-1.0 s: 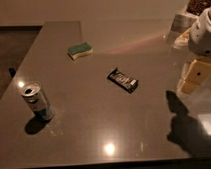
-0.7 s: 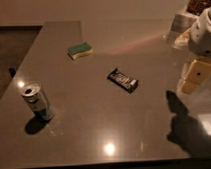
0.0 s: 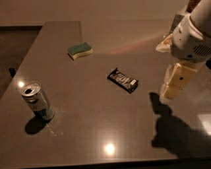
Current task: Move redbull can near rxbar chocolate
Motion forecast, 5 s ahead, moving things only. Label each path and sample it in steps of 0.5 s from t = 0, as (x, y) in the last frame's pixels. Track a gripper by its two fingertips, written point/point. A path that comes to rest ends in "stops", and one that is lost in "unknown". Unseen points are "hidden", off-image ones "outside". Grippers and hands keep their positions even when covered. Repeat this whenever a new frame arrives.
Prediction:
silver and blue Red Bull can: (38, 101) (38, 101) (38, 101) (38, 101) (38, 101) (38, 101) (37, 101) (39, 98) (44, 88) (61, 78) (80, 68)
robot gripper: (164, 102)/(157, 49) (134, 114)/(129, 60) (106, 121)/(104, 66) (77, 124)/(82, 68) (50, 127)/(63, 71) (35, 129)/(50, 76) (28, 117)/(42, 81) (28, 103)/(40, 81) (34, 92)/(47, 71) (53, 80)/(66, 61) (72, 69)/(85, 52)

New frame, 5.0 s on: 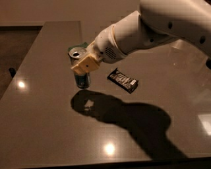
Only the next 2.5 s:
silver and blue Red Bull can: (80, 68) (89, 66) (95, 67) (99, 67) (102, 67) (104, 68)
robot gripper: (72, 69)/(85, 52) (82, 67)/(94, 51) (88, 68)/(100, 52) (92, 69)/(105, 52) (94, 73)/(107, 51) (96, 76)/(109, 49)

